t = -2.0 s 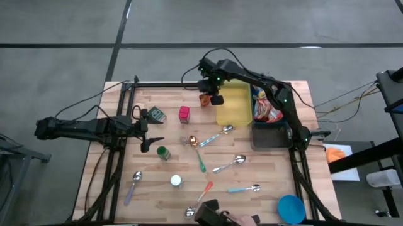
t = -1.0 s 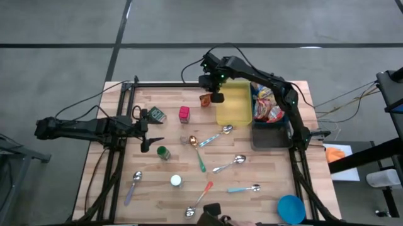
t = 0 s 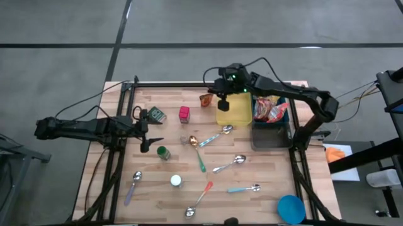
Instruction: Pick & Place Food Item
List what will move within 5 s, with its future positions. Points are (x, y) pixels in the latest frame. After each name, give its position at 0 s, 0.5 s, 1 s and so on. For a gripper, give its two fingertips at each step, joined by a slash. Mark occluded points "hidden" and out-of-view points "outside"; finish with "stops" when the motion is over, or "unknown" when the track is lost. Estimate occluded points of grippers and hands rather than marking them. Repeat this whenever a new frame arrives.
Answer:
orange snack bag: (206, 100) (206, 100) (206, 100) (206, 100) (206, 100) (206, 100) (206, 100) (206, 100) (209, 101) (213, 101) (221, 102)
robot's right gripper: (208, 92)/(208, 92) (208, 94)/(208, 88) (208, 97)/(209, 87) (208, 101)/(208, 92) (206, 103)/(206, 94) (204, 104)/(204, 98) (204, 101)/(204, 97) (204, 100)/(204, 99) (204, 97)/(204, 97) (210, 98)/(210, 98) (221, 102)/(221, 102)

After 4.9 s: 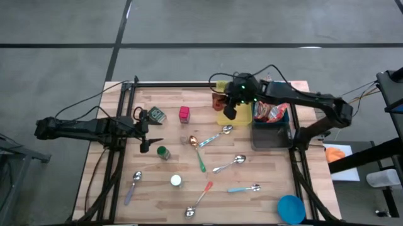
orange snack bag: (219, 102) (237, 108) (253, 117) (267, 124) (274, 129) (278, 132) (279, 133) (280, 134) (280, 133) (280, 133) hidden
robot's right gripper: (218, 101)/(219, 101) (238, 109)/(238, 108) (253, 118)/(253, 118) (268, 123)/(268, 123) (275, 127)/(275, 127) (276, 129)/(277, 129) (274, 130)/(275, 130) (273, 130)/(278, 130) (271, 129)/(277, 129) (266, 125)/(271, 123) (254, 119)/(259, 116)

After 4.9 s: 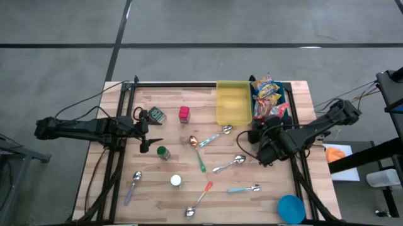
robot's right gripper: (258, 119)/(263, 117) (243, 120)/(248, 117) (229, 123)/(233, 118) (213, 125)/(214, 120) (206, 122)/(205, 117) (204, 118)/(202, 113) (200, 116)/(197, 104) (200, 119)/(193, 106) (193, 117)/(185, 106) (189, 119)/(180, 109) (188, 119)/(178, 110)

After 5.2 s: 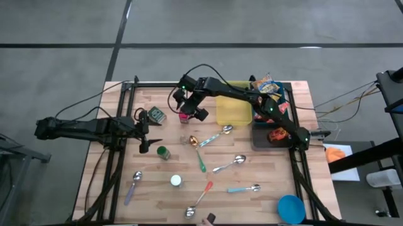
pink spice tin: (184, 115) (184, 115) (184, 115) (188, 117) (188, 118) (188, 118) (189, 118) (189, 118) (189, 117) (190, 116) (193, 115)
robot's right gripper: (187, 119)/(177, 110) (188, 122)/(178, 113) (188, 122)/(178, 114) (192, 124)/(183, 115) (192, 125)/(183, 116) (190, 123)/(184, 117) (190, 123)/(185, 117) (191, 122)/(185, 116) (191, 121)/(185, 115) (191, 120)/(185, 114) (194, 118)/(189, 111)

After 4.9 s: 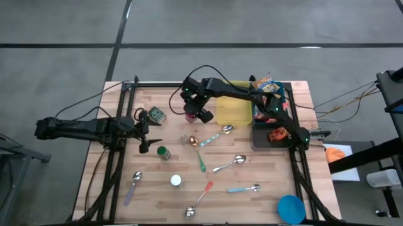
pink spice tin: (191, 115) (200, 113) (210, 114) (226, 118) hidden hidden (267, 134) (264, 138) (261, 140) stops
robot's right gripper: (193, 118)/(187, 112) (201, 115)/(197, 108) (210, 115)/(207, 107) (225, 122)/(225, 113) (242, 127)/(245, 118) (256, 128)/(263, 123) (259, 128)/(267, 125) (257, 130)/(266, 127) (255, 130)/(264, 127) (248, 124)/(257, 119) (230, 116)/(237, 109)

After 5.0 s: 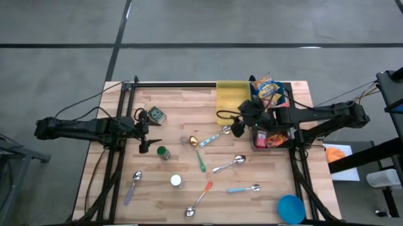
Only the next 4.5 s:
robot's right gripper: (230, 116)/(237, 109) (210, 121)/(213, 111) (203, 115)/(204, 105) (191, 128)/(192, 119) (181, 141)/(180, 132) (182, 144)/(182, 135) (182, 144)/(182, 135) (182, 143)/(182, 137) (182, 143)/(182, 137) (183, 140)/(183, 133)

